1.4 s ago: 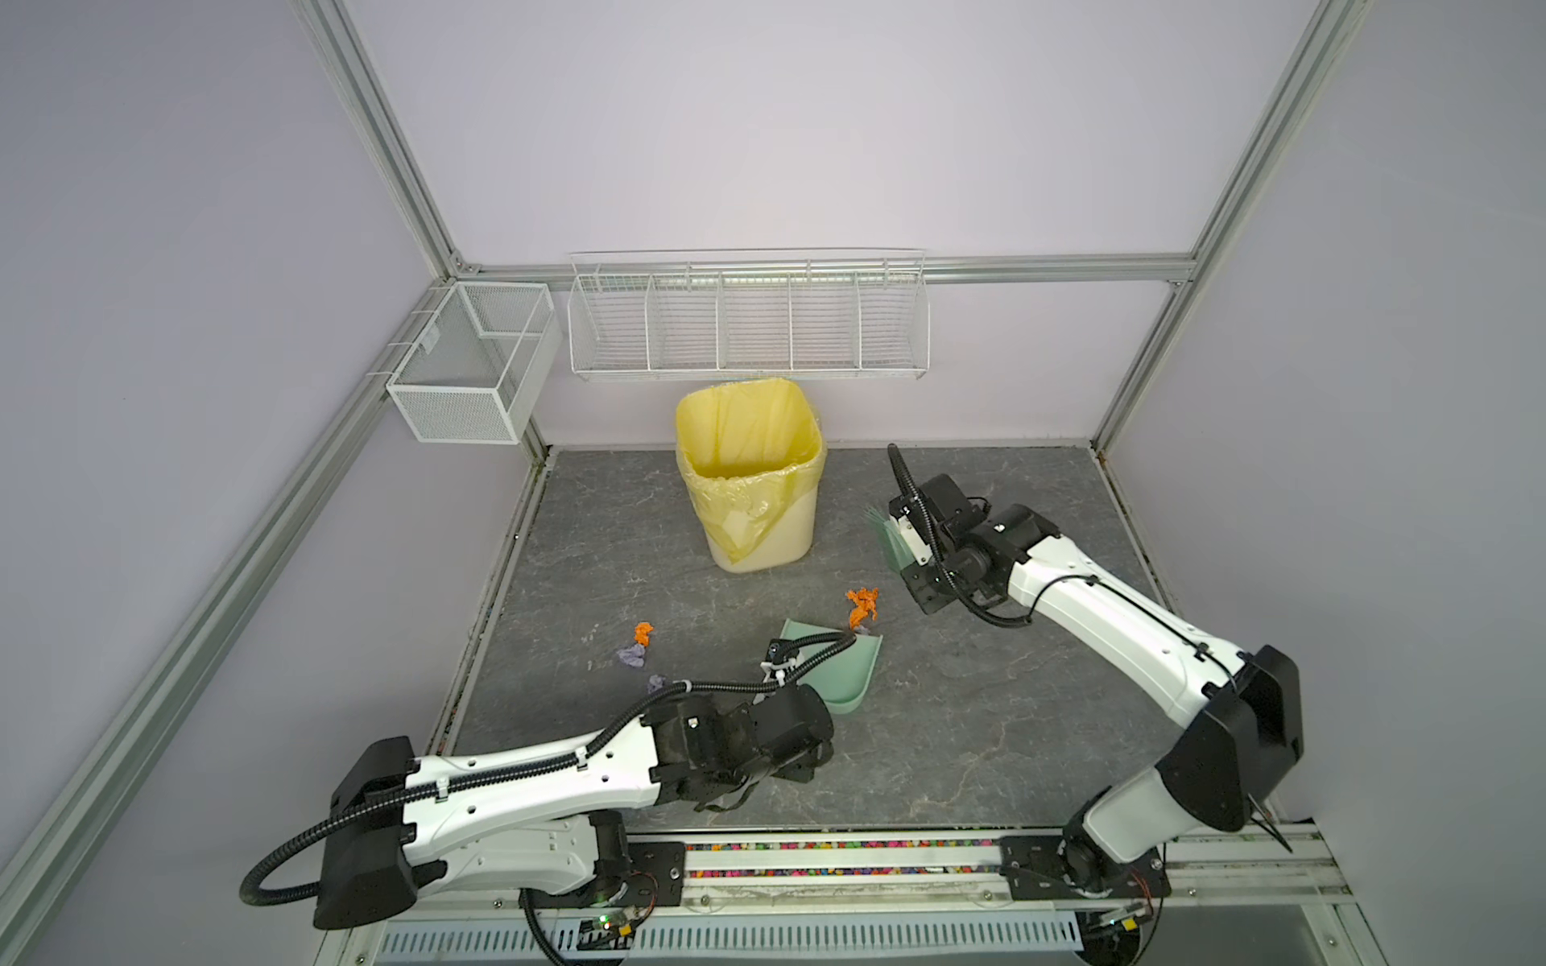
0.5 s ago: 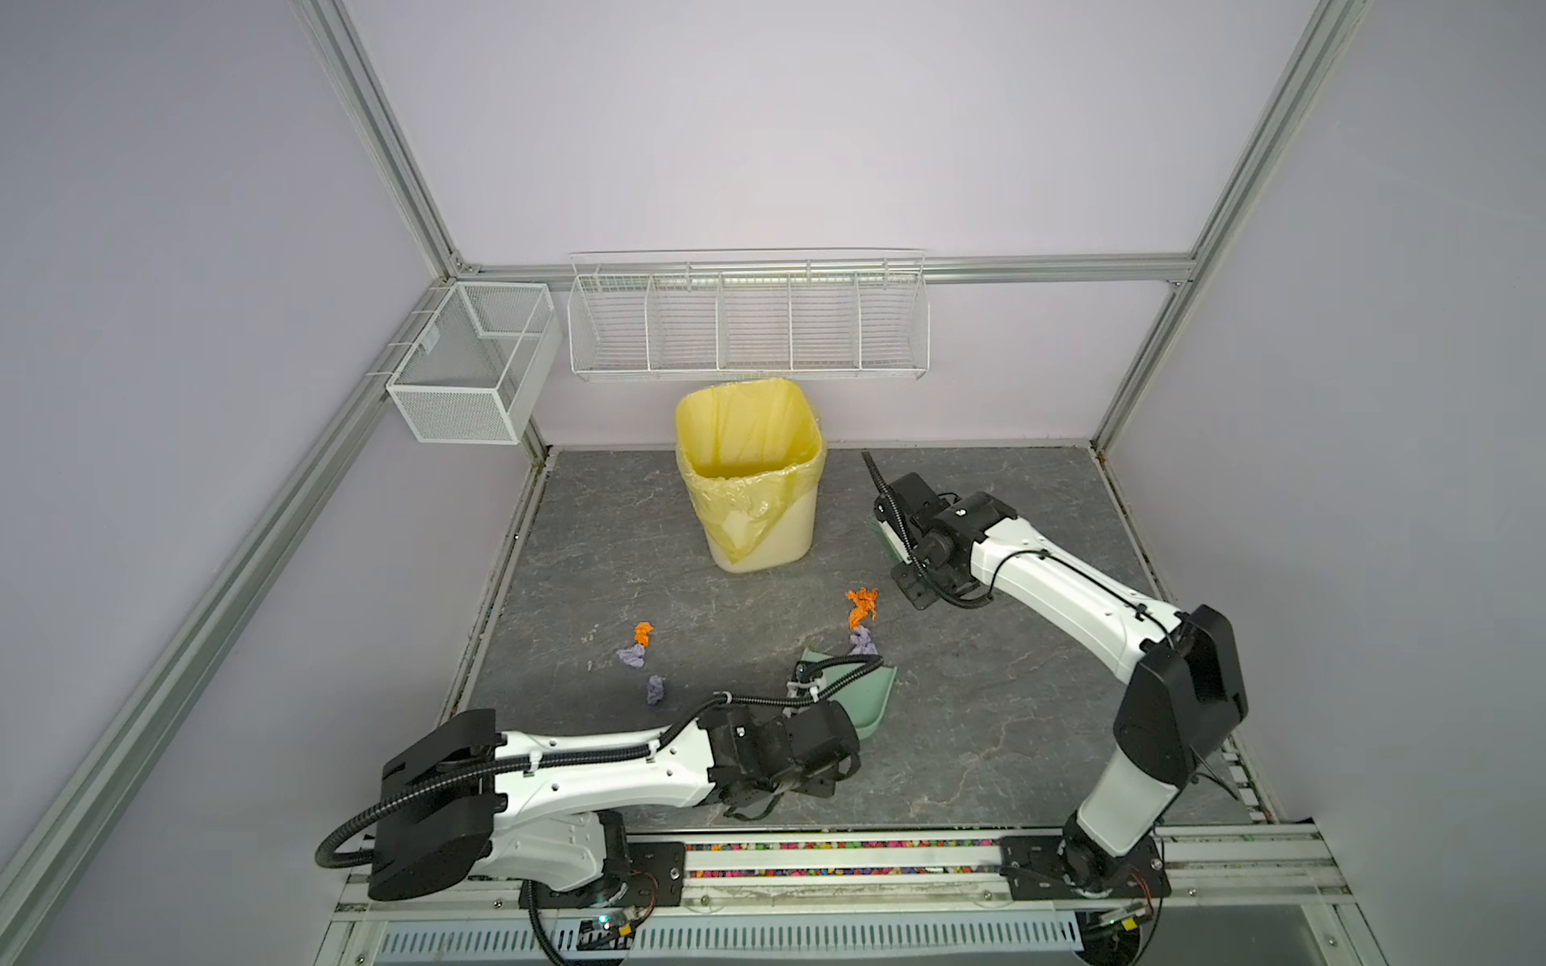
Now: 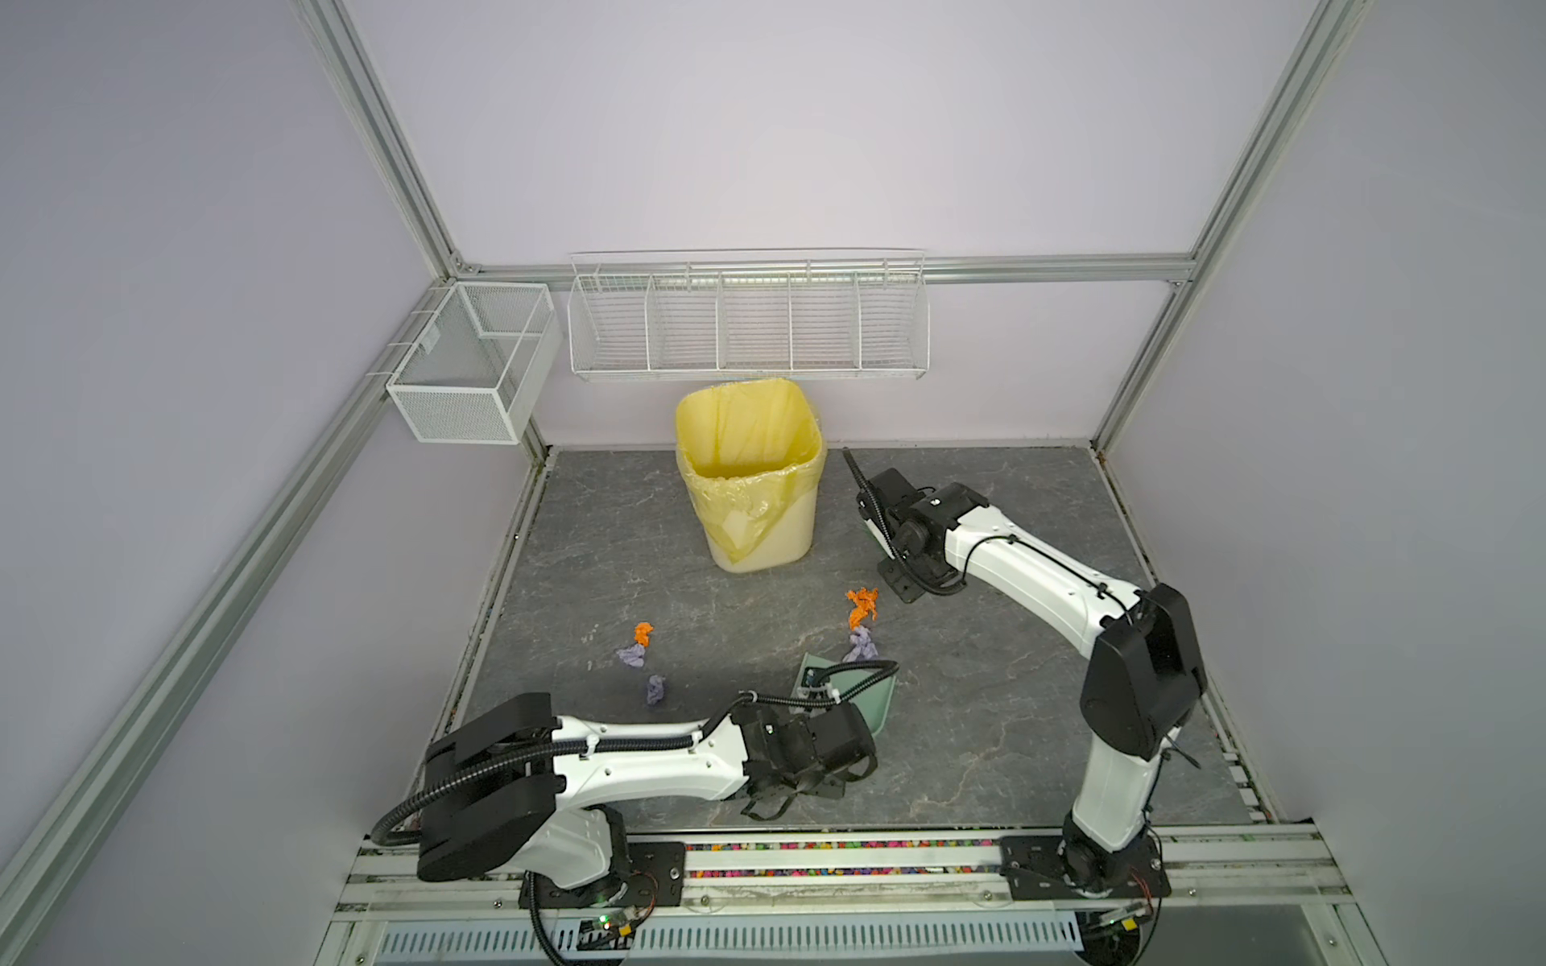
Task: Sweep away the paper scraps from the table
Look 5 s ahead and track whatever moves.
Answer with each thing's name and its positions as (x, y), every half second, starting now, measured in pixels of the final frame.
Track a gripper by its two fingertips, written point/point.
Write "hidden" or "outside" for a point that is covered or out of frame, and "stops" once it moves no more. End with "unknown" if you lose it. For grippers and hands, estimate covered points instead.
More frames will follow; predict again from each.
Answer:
green dustpan: (846, 698) (840, 689) (834, 679) (830, 674) (826, 674) (824, 674) (824, 673) (824, 670) (824, 667) (835, 648) (844, 624)
green hand brush: (884, 548) (868, 579) (853, 610) (842, 622) (840, 606) (832, 605) (828, 621) (871, 610) (914, 599) (930, 604) (934, 604)
large orange paper scrap: (860, 606) (843, 622) (827, 638) (816, 647) hidden hidden hidden hidden hidden (833, 645) (837, 626)
left gripper: (826, 734)/(841, 741) (822, 724)/(837, 731) (819, 714)/(833, 721) (815, 708)/(829, 715) (810, 709)/(824, 717) (807, 710)/(821, 717) (807, 710)/(821, 717) (807, 708)/(821, 715) (807, 706)/(821, 713) (812, 687)/(827, 694) (816, 661)/(831, 669)
right gripper: (894, 582)/(908, 577) (884, 612)/(898, 606) (875, 641)/(888, 635) (869, 653)/(881, 646) (866, 639)/(878, 632) (861, 638)/(873, 630) (860, 651)/(872, 644) (896, 648)/(910, 642) (932, 645)/(947, 640) (945, 650)/(960, 645) (948, 651)/(963, 646)

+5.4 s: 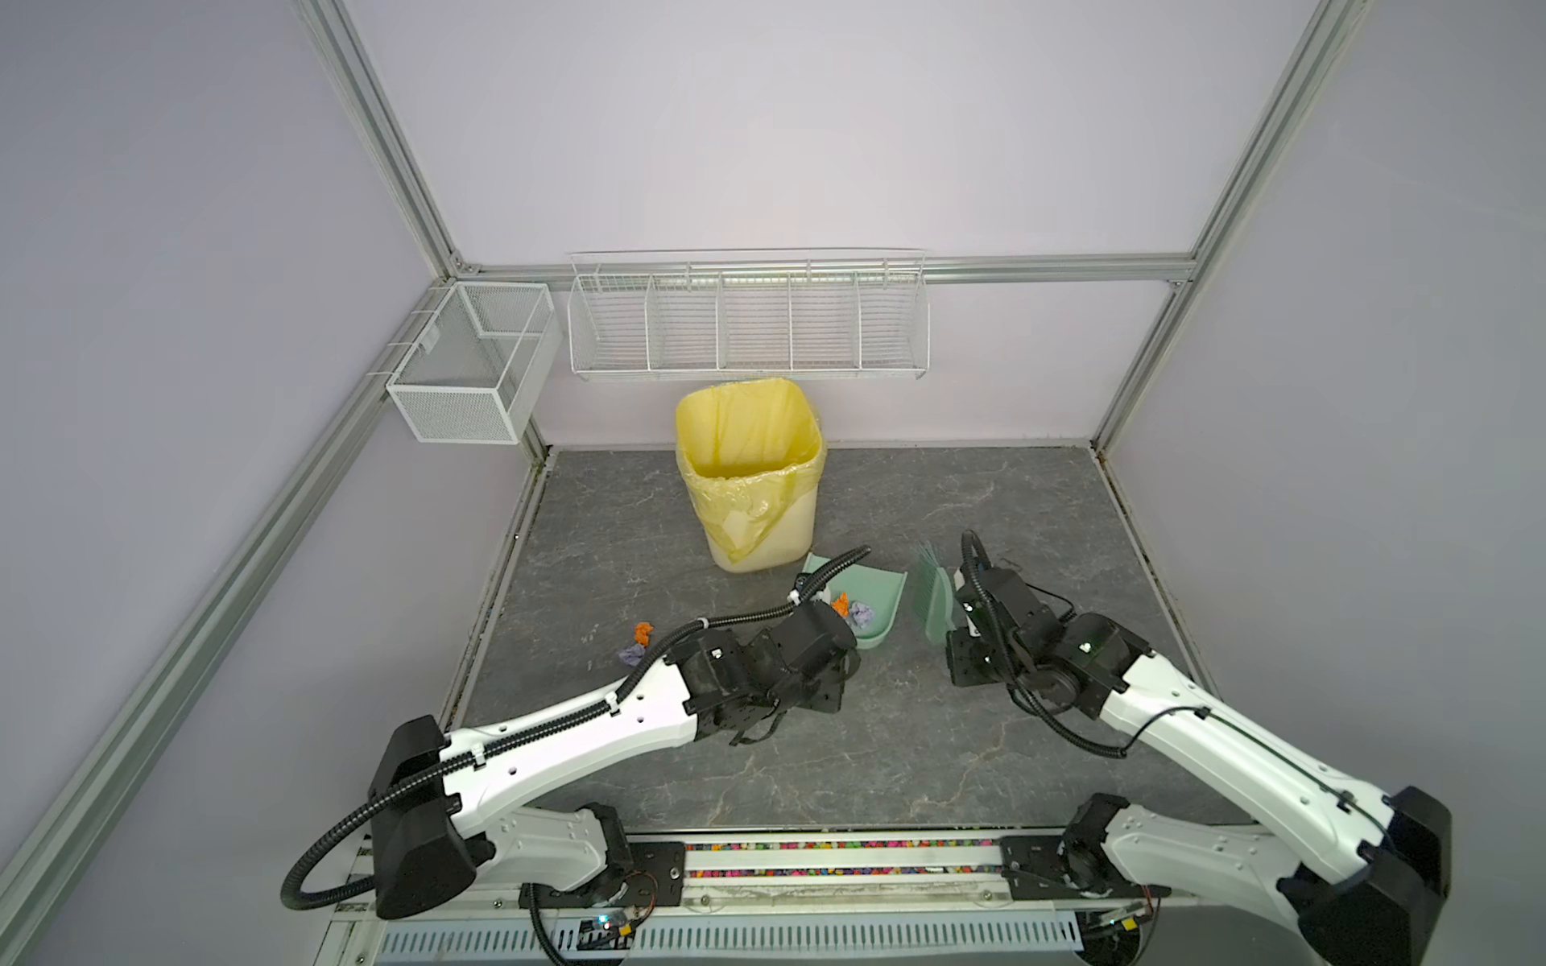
green dustpan: (850, 604) (846, 551) (812, 478) (791, 451) (783, 434) (780, 426) (774, 412) (766, 384) (759, 378) (763, 391) (775, 427)
large orange paper scrap: (841, 606) (829, 555) (797, 483) (773, 457) (767, 447) (762, 439) (756, 432) hidden hidden hidden hidden
purple paper scrap: (860, 616) (848, 570) (814, 497) (792, 468) (775, 460) hidden hidden hidden hidden hidden hidden
left gripper: (819, 640)/(833, 647) (807, 587)/(821, 597) (775, 514)/(790, 524) (765, 489)/(780, 498) (761, 475)/(775, 484) (761, 463)/(771, 475) (761, 447)/(766, 465) (759, 428)/(765, 447) (754, 422)/(763, 441) (757, 438)/(763, 457) (761, 478)/(763, 495)

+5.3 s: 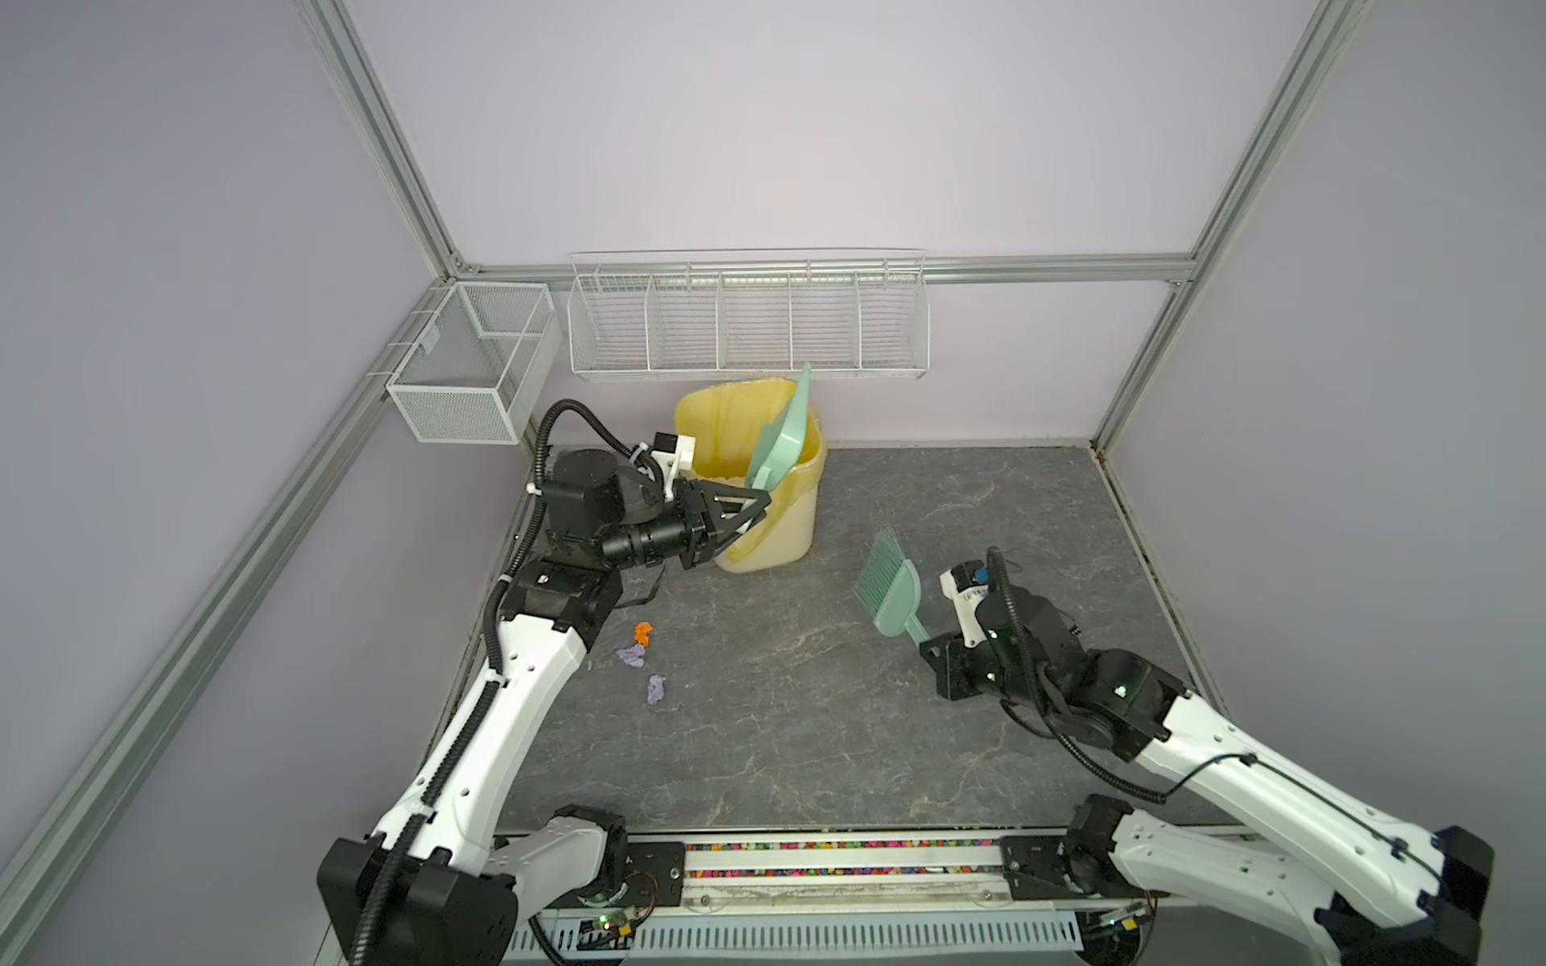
green dustpan: (778, 444) (769, 498) (734, 536) (713, 544) (701, 546) stops
green hand brush: (891, 594) (847, 609) (778, 634) (711, 654) (668, 666) (641, 674) (647, 674) (715, 669) (681, 660) (650, 669) (655, 656)
left gripper: (761, 495)/(763, 510) (745, 548)/(752, 562) (712, 584)/(724, 594) (691, 592)/(705, 600) (678, 593)/(692, 600) (669, 592)/(684, 599) stops
right gripper: (920, 652)/(932, 645) (877, 669)/(889, 661) (811, 689)/(823, 680) (741, 700)/(753, 690) (693, 704)/(705, 694) (663, 705)/(675, 695) (667, 703)/(679, 693) (739, 710)/(751, 700) (705, 699)/(717, 689) (667, 691)/(679, 681) (672, 678)/(684, 668)

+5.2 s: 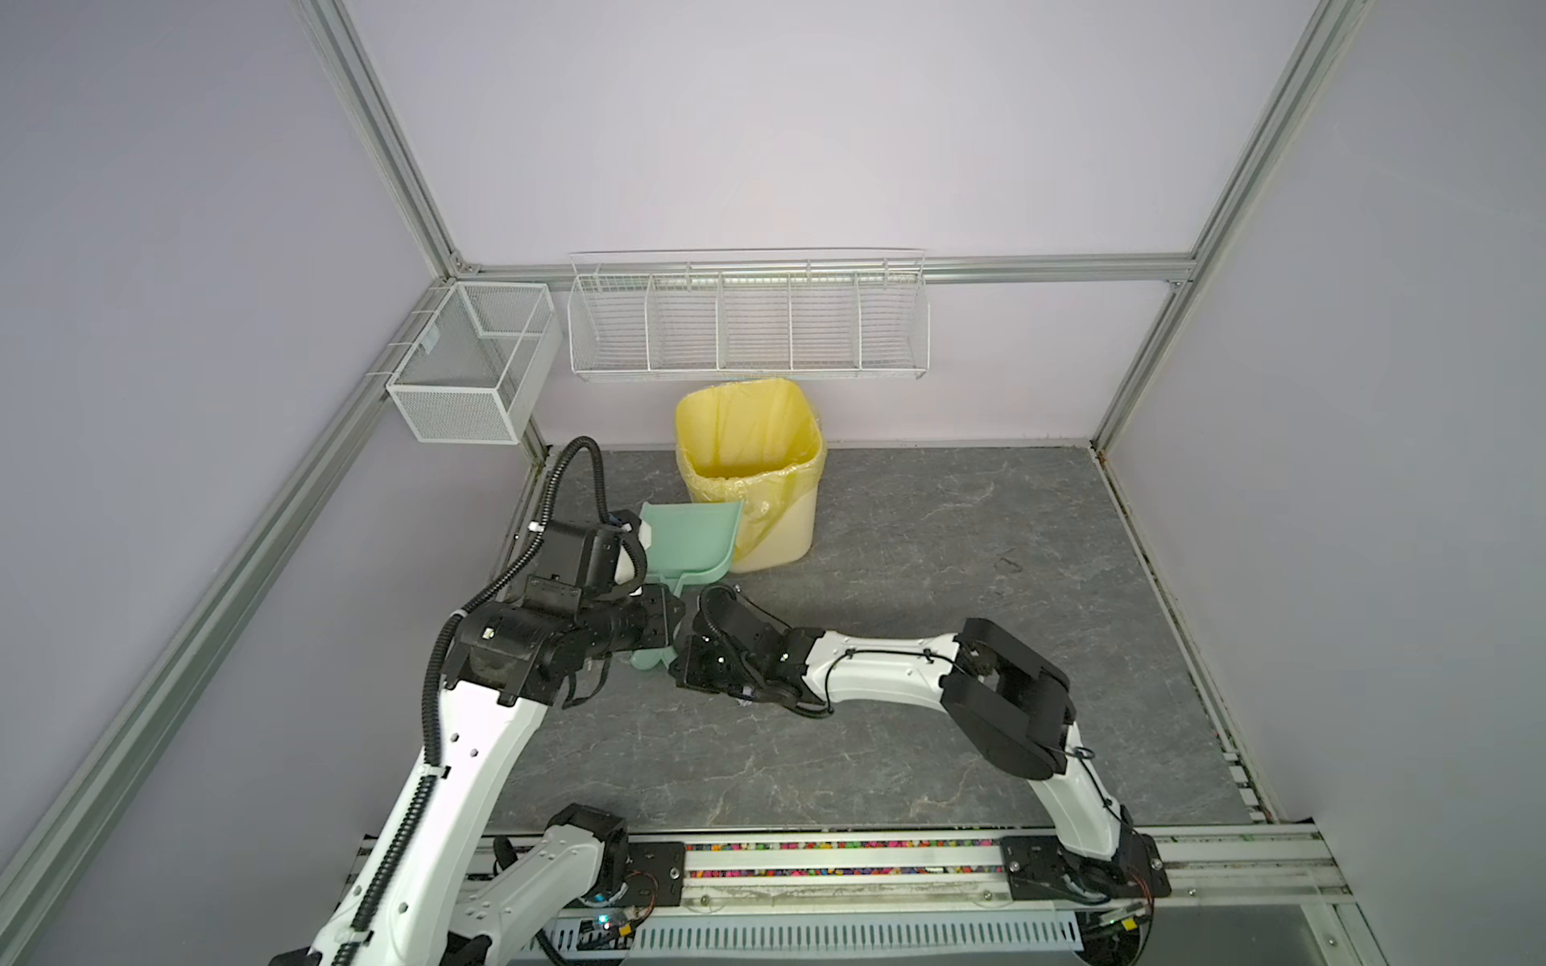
green dustpan: (688, 546) (681, 555) (678, 563) (675, 565) (676, 573) (716, 594) (762, 620) (800, 639) (820, 669) (828, 701) (827, 713)
green hand brush: (657, 650) (728, 648) (758, 640) (732, 678) (795, 647) (861, 625) (903, 592) (924, 589) (931, 578) (931, 569) (916, 558)
small orange paper scrap: hidden hidden hidden (751, 647) hidden hidden (855, 616) stops
purple paper scrap: hidden (746, 693) (751, 696) hidden hidden (879, 662) (869, 658) stops
left gripper: (662, 597)/(676, 604) (656, 607)/(671, 615) (654, 616)/(669, 623) (653, 618)/(667, 625) (652, 627)/(667, 634) (686, 647)/(700, 654) (724, 662)/(739, 672) (765, 682)/(779, 691) (790, 715)/(805, 723) (799, 743)/(813, 751) (803, 753)/(818, 760)
right gripper: (674, 671)/(686, 662) (745, 680)/(757, 671) (775, 680)/(787, 673) (757, 709)/(769, 700) (820, 676)/(830, 664) (885, 661)/(895, 651) (929, 634)/(939, 625) (947, 626)/(958, 619) (947, 610)/(961, 603) (939, 595)/(954, 587) (922, 590)/(936, 582)

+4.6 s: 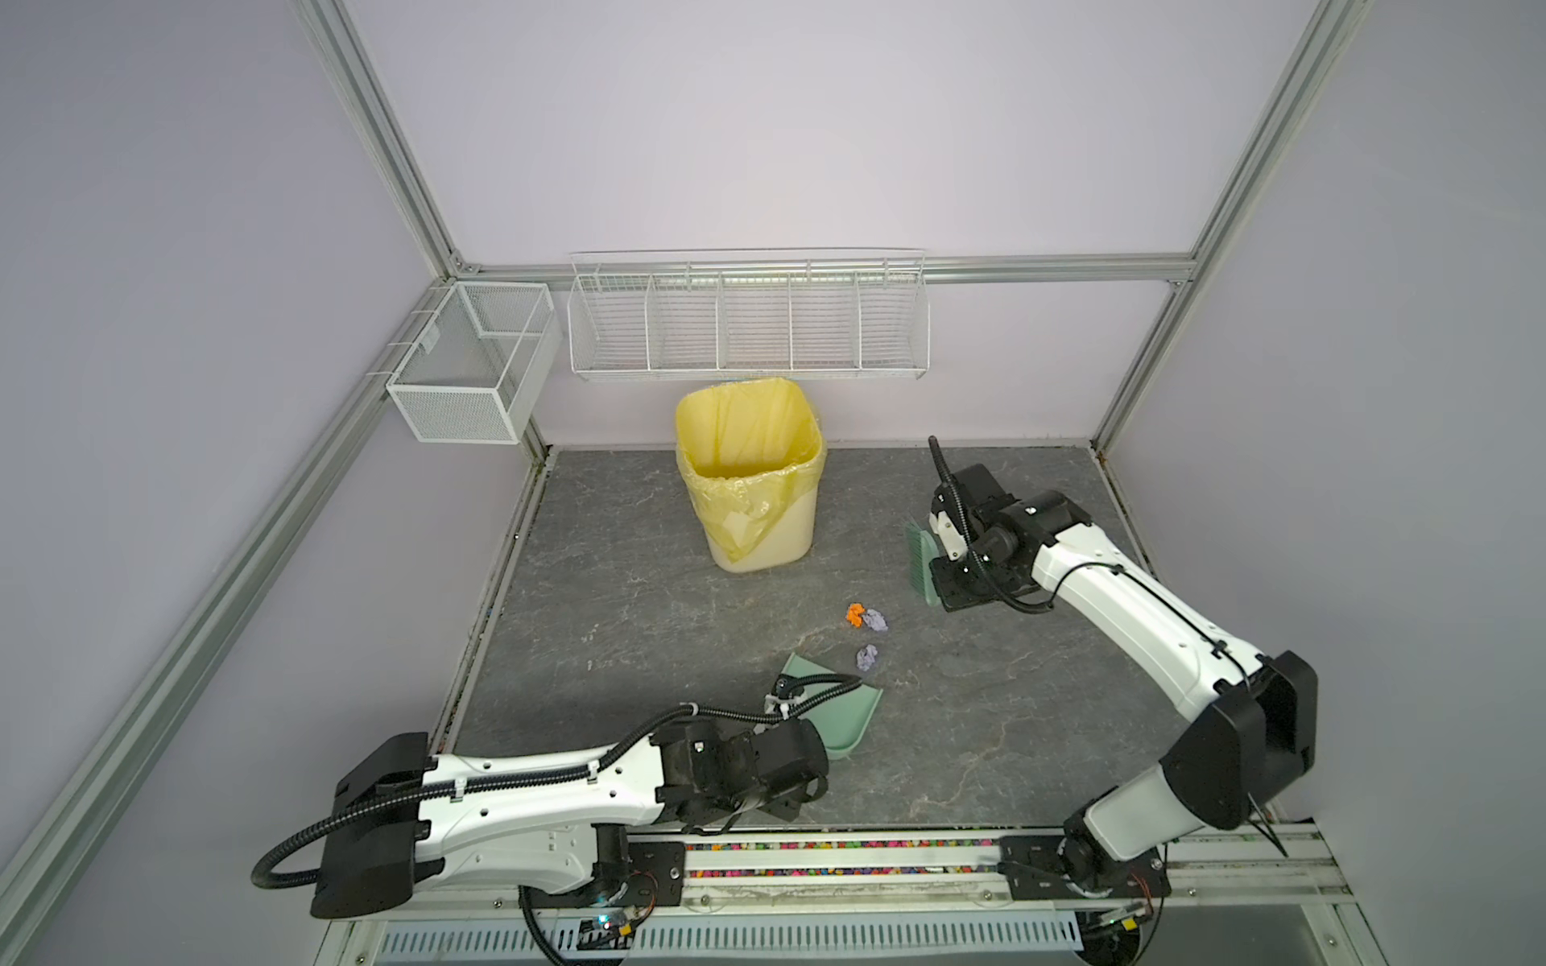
green dustpan: (829, 708) (826, 715) (836, 700) (836, 700) (836, 693) (833, 691) (822, 684) (816, 681) (816, 679) (831, 667) (849, 651)
green hand brush: (930, 568) (913, 555) (886, 568) (874, 601) (853, 662) (867, 594) (839, 603) (840, 629) (868, 613) (903, 617) (943, 628)
small orange paper scrap: (855, 616) (855, 616) (855, 616) (855, 616) hidden (824, 633) (824, 633) hidden hidden hidden hidden
purple paper scrap: (874, 621) (874, 621) (874, 621) hidden hidden hidden (831, 680) (836, 680) (848, 679) (858, 665) (871, 648)
purple paper scrap: (867, 657) (867, 657) (867, 657) (867, 657) hidden (841, 683) (836, 688) hidden (843, 691) (849, 679) (858, 665)
left gripper: (800, 749)/(814, 756) (804, 753)/(819, 761) (814, 737)/(829, 744) (814, 734)/(829, 741) (814, 727)/(829, 734) (812, 722)/(826, 729) (802, 716)/(817, 724) (800, 715)/(814, 722) (800, 713)/(814, 720) (808, 700)/(822, 708) (818, 685)/(832, 694)
right gripper: (937, 592)/(952, 584) (918, 589)/(932, 582) (894, 601)/(908, 594) (882, 633)/(896, 625) (889, 674)/(901, 664) (894, 618)/(906, 611) (862, 625)/(874, 617) (876, 657)/(888, 647) (903, 654)/(915, 644) (931, 661)/(944, 653) (962, 672)/(976, 666)

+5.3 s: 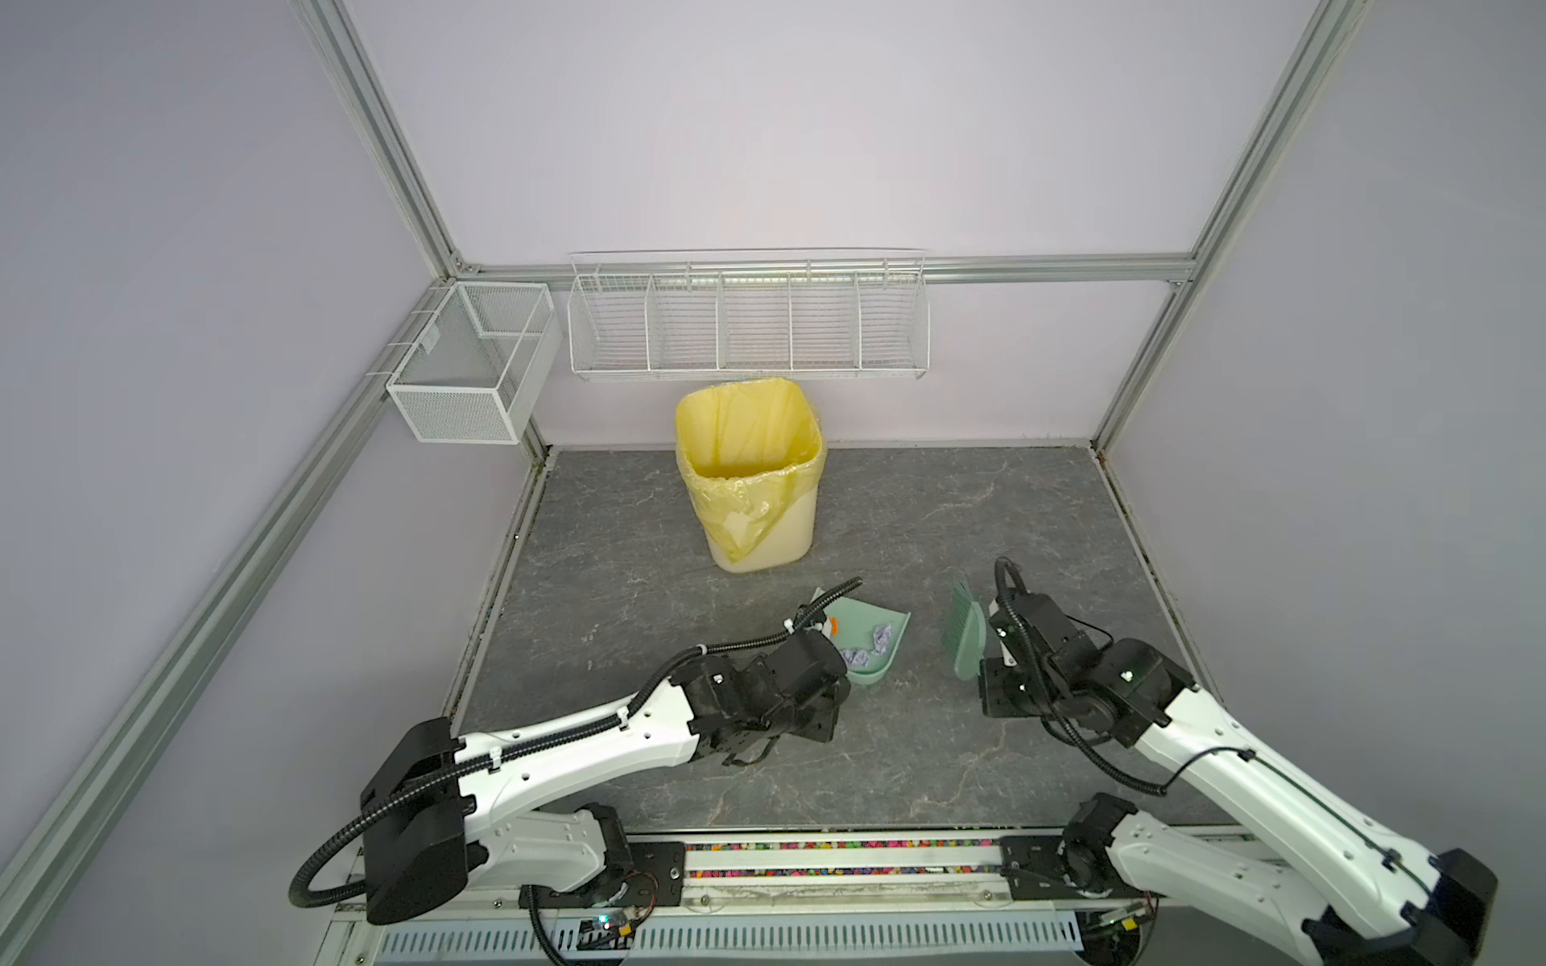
green dustpan: (860, 642) (863, 581) (860, 519) (889, 478) (891, 454) (819, 425) (787, 427) (773, 423) (765, 409) (756, 393) (749, 384)
small orange paper scrap: (831, 628) hidden hidden hidden (853, 471) (790, 442) (755, 450) (746, 452) hidden hidden hidden
purple paper scrap: (879, 638) (866, 584) (853, 526) (867, 493) (870, 466) (807, 435) (768, 438) (753, 435) (749, 427) hidden hidden
purple paper scrap: (862, 657) (855, 603) (848, 536) (865, 505) (870, 478) (804, 447) (768, 449) (751, 445) (744, 440) hidden hidden
left gripper: (824, 676)/(838, 686) (824, 618)/(839, 628) (821, 553)/(836, 563) (853, 514)/(865, 526) (858, 497)/(870, 510) (800, 471)/(814, 481) (768, 470)/(780, 481) (758, 465)/(763, 478) (753, 452)/(756, 469) (748, 438)/(755, 456) (744, 432)/(754, 449)

